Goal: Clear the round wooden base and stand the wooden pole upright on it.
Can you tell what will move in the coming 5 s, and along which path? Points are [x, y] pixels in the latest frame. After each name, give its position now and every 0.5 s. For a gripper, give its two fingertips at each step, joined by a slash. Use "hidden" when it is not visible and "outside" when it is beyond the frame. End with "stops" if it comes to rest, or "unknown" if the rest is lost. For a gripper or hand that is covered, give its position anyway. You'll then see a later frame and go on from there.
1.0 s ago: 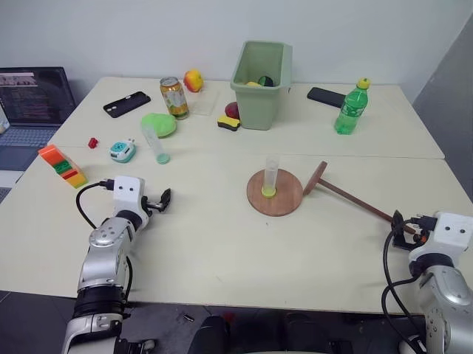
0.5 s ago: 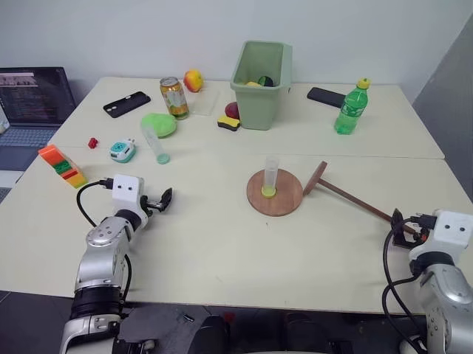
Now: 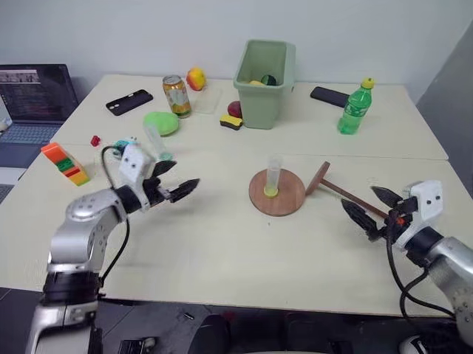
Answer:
clear tube with yellow cap: [271, 177] [271, 177] [271, 177] [273, 174] [245, 162] [213, 151] [194, 145] stops
wooden pole with disc top: [353, 198] [353, 198] [353, 198] [353, 198] [353, 198] [353, 198] [353, 198] [353, 198] [352, 198] [352, 197] [340, 180]
left gripper: [200, 178]/[177, 161] [261, 183]/[247, 156] [284, 177]/[274, 154] [285, 170]/[279, 158] [257, 154]/[244, 144] [227, 140]/[205, 131] [214, 141]/[189, 128] [247, 191]/[235, 159] [267, 212]/[260, 175] [270, 212]/[262, 174] [266, 209]/[256, 173]
right gripper: [341, 198]/[370, 187] [316, 209]/[343, 189] [305, 201]/[334, 178] [304, 198]/[333, 175] [296, 196]/[324, 170] [289, 192]/[315, 165] [294, 189]/[318, 161] [332, 191]/[352, 166] [329, 192]/[343, 174] [330, 193]/[341, 180] [322, 178]/[330, 169]

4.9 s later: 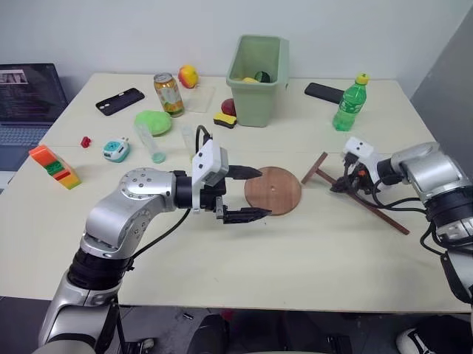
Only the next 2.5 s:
wooden pole with disc top: [349, 192] [302, 134] [295, 108] [282, 118] [274, 126] [266, 132]
left gripper: [272, 212]/[263, 174] [242, 199]/[227, 168] [236, 198]/[219, 169] stops
right gripper: [330, 190]/[338, 180] [290, 130]/[299, 126] [287, 100]/[294, 100] [275, 111]/[282, 111] [265, 123]/[275, 122] [256, 132]/[268, 129]

